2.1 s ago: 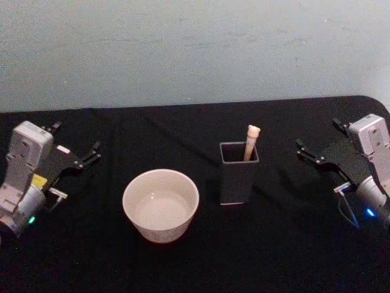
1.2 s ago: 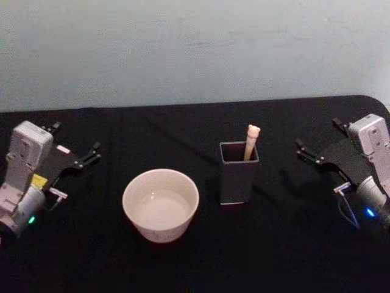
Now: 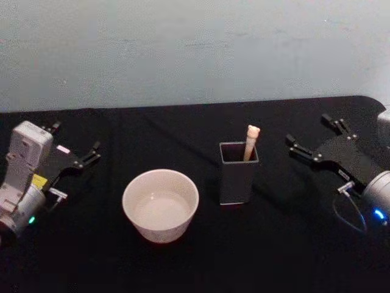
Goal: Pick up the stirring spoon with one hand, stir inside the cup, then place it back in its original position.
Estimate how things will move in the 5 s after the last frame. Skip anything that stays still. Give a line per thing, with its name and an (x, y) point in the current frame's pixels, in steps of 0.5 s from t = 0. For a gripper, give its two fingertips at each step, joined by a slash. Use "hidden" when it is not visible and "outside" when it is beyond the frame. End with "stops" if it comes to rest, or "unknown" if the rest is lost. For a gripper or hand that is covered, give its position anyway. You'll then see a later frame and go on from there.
robot's right gripper: (291, 138)/(325, 118) (267, 150)/(298, 129) (247, 148)/(277, 127) (239, 143)/(268, 123) (238, 141)/(266, 122) (238, 142)/(266, 123) (238, 141)/(265, 123) (243, 137)/(259, 126) (249, 134)/(256, 130) stops

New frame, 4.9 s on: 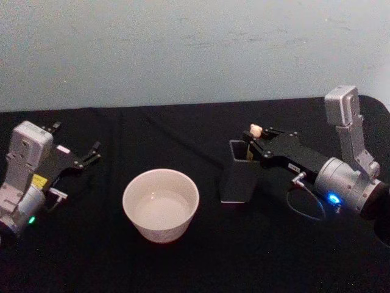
metal spoon with cream handle: (248, 161) (250, 150) (242, 133) (234, 116) (220, 113) (200, 134) (187, 157) (182, 176) (172, 185) (159, 188) (155, 180)
robot's right gripper: (249, 134)/(255, 129) (252, 120)/(258, 115) (254, 97)/(261, 93) (242, 81)/(248, 77) (225, 76)/(232, 72) (200, 101)/(207, 97) (184, 126)/(190, 121) (176, 148)/(181, 142) (163, 159)/(169, 152) (148, 164)/(153, 157) (145, 147)/(151, 141)

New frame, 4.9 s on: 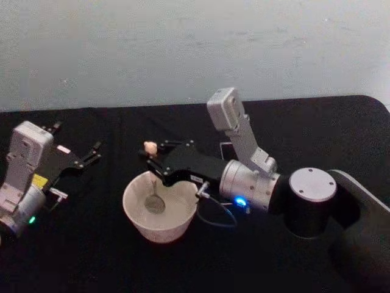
metal spoon with cream handle: (153, 179) (163, 183) (173, 187) (169, 194) (158, 190) (164, 178) (175, 184) (170, 192) (165, 189) (167, 182) (169, 178)
robot's right gripper: (144, 152)/(150, 146) (158, 139)/(164, 133) (173, 151)/(178, 145) (163, 171)/(168, 164) (148, 167)/(153, 160) (154, 149)/(159, 143) (171, 159)/(176, 152) (164, 173)/(169, 165) (147, 161)/(153, 155) (153, 148)/(159, 141) (167, 157)/(173, 150)

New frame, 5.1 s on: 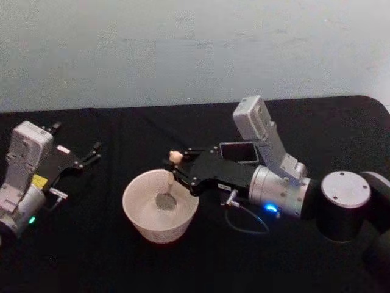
metal spoon with cream handle: (170, 182) (161, 191) (157, 184) (167, 172) (176, 185) (166, 199) (158, 185) (167, 165) (182, 147) (197, 129) (212, 116)
robot's right gripper: (168, 161)/(174, 154) (160, 173)/(165, 165) (149, 161)/(154, 154) (164, 150)/(170, 143) (177, 162)/(182, 155) (162, 179)/(167, 171) (155, 163)/(160, 156) (165, 142)/(171, 136) (177, 126)/(183, 120) (195, 101)/(202, 95) (219, 84)/(226, 80)

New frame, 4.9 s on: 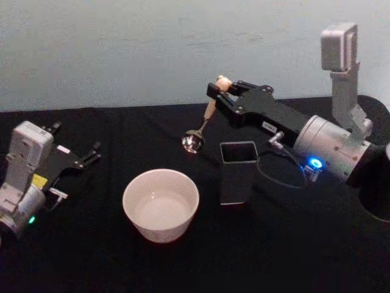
metal spoon with cream handle: (208, 115) (223, 118) (238, 121) (253, 125) (249, 144) (246, 157) (245, 162) stops
robot's right gripper: (213, 88)/(220, 83) (235, 80)/(243, 76) (258, 78)/(265, 73) (260, 97)/(266, 92) (252, 119)/(258, 114) (246, 132)/(253, 127) (245, 137)/(251, 132) (246, 139)/(253, 134) (246, 139)/(252, 134) (242, 140)/(254, 131) (235, 145)/(260, 127)

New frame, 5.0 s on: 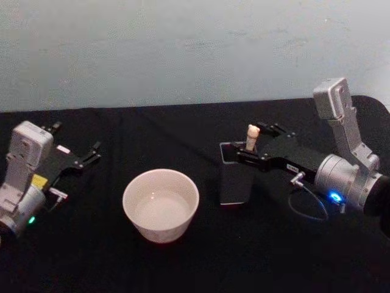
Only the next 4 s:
robot's right gripper: (235, 145)/(260, 127) (237, 140)/(266, 120) (272, 86)/(310, 77) (283, 116)/(320, 108) (282, 142)/(317, 134) stops

